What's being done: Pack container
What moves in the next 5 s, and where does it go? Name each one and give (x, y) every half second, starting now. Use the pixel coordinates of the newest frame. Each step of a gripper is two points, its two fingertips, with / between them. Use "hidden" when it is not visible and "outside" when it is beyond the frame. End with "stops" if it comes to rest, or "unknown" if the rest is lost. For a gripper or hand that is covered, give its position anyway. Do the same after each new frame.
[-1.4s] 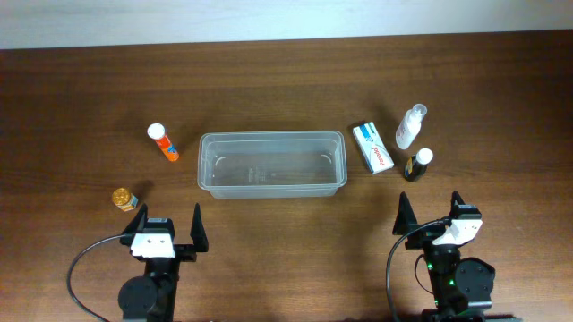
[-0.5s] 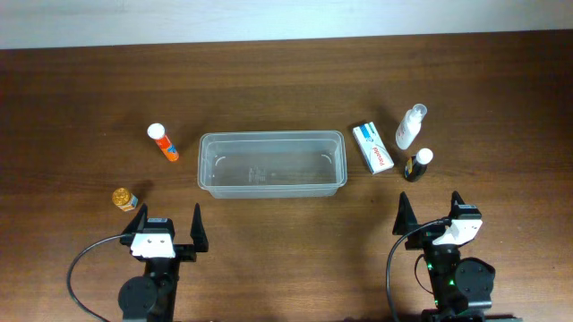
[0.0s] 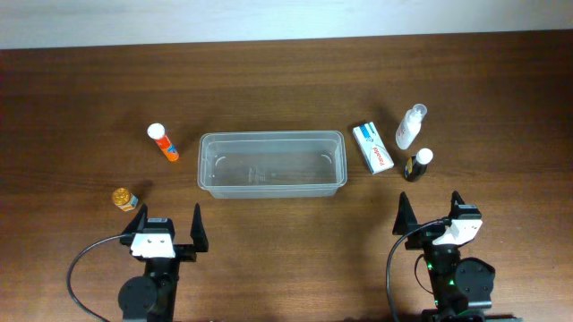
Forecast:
robot's right gripper: (404, 195)/(447, 194) (404, 195)/(447, 194) (404, 195)/(447, 194) (404, 195)/(447, 194) (404, 195)/(447, 194) (408, 191)/(453, 191) (405, 192)/(450, 190) (404, 143)/(451, 141) (397, 93)/(444, 88) (408, 100)/(452, 100) (397, 114)/(435, 117)

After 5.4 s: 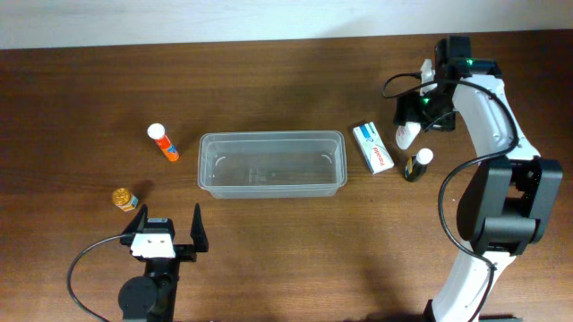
white spray bottle: (410, 127) (410, 127) (413, 116) (415, 106) (382, 104) (340, 120) (323, 139) (319, 146) stops
robot's right gripper: (395, 121)/(425, 126) (400, 118)/(420, 121) (405, 120)/(414, 122) (416, 100)/(423, 101) (375, 87)/(383, 87) (333, 105)/(341, 104) (310, 133)/(319, 132) (308, 139)/(315, 138) (311, 144)/(319, 143) stops

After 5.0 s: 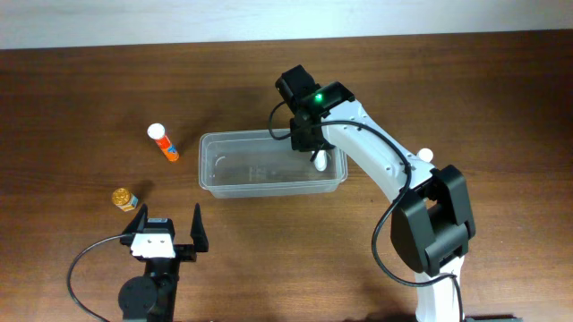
dark bottle with white cap: (417, 165) (417, 165) hidden hidden (417, 165) (417, 165) (417, 165) (416, 165) (415, 165) (424, 158) (382, 127)
robot's right gripper: (309, 144)/(319, 143) (307, 143)/(330, 141) (302, 119)/(338, 115) (373, 98)/(417, 102) (415, 136)/(461, 144) (403, 153)/(443, 159) (398, 166)/(427, 170) (403, 161)/(423, 164) (410, 162)/(418, 163) (418, 153)/(425, 154) (380, 120)/(388, 120)

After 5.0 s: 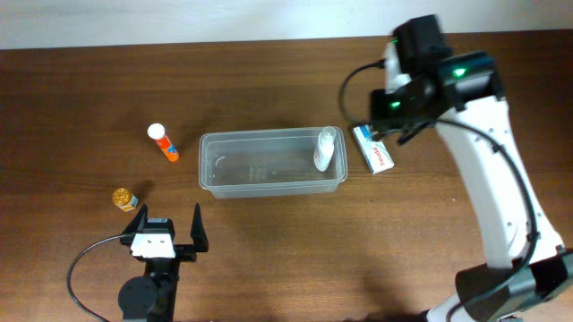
dark bottle with white cap: (382, 127) (361, 140) (340, 154) (323, 165) (324, 167) stops
robot's right gripper: (380, 120)/(388, 120) (315, 142)/(325, 139) (311, 156)/(320, 153) (314, 166)/(322, 164) (317, 168)/(326, 167) (316, 166)/(326, 165) (316, 167)/(327, 166) (313, 167)/(330, 165) (311, 153)/(332, 151) (344, 124)/(373, 122) (383, 111)/(415, 112)

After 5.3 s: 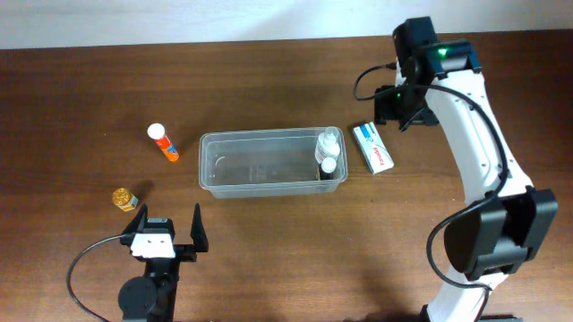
white and blue Panadol box: (373, 148) (373, 148) (373, 148) (373, 148) (373, 148) (373, 148) (381, 148) (386, 148) (386, 148) (386, 148) (386, 143)
robot's right gripper: (380, 119)/(412, 120) (367, 140)/(398, 138) (363, 147)/(395, 141) (359, 148)/(392, 139) (355, 153)/(388, 144) (356, 157)/(383, 149) (371, 152)/(391, 148) (378, 143)/(395, 140) (375, 135)/(397, 132) (372, 153)/(391, 149) (376, 153)/(387, 151)

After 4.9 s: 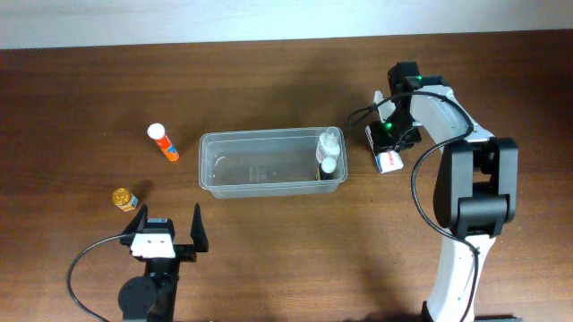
white and blue Panadol box: (384, 148) (391, 123) (351, 134) (311, 145) (278, 155) (278, 155) (291, 145) (292, 149) (292, 152) (288, 167) (288, 167)
robot's right gripper: (376, 152)/(387, 150) (382, 129)/(394, 127) (368, 96)/(381, 89) (283, 140)/(290, 127) (276, 170)/(280, 158) (274, 166)/(277, 154) (289, 154)/(293, 142) (290, 159)/(294, 148) (290, 162)/(294, 151) (289, 167)/(294, 145) (274, 151)/(282, 123)

